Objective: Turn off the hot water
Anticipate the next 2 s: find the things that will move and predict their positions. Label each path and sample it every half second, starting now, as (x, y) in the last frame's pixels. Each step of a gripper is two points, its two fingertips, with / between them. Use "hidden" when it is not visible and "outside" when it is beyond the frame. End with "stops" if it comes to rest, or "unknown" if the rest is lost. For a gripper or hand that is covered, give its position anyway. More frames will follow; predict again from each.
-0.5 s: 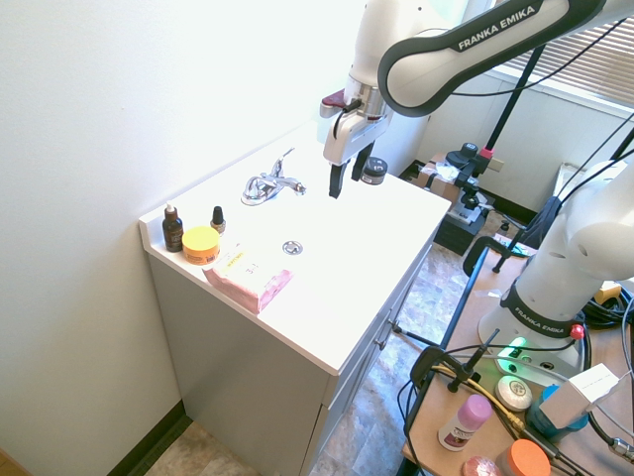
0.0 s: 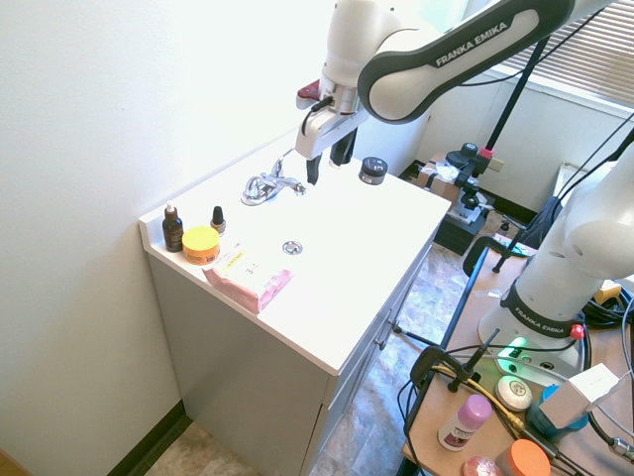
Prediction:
robot gripper: (312, 183)/(337, 165) (288, 164)/(317, 144) (274, 178)/(304, 158) (263, 186)/(292, 166) (255, 188)/(284, 168)

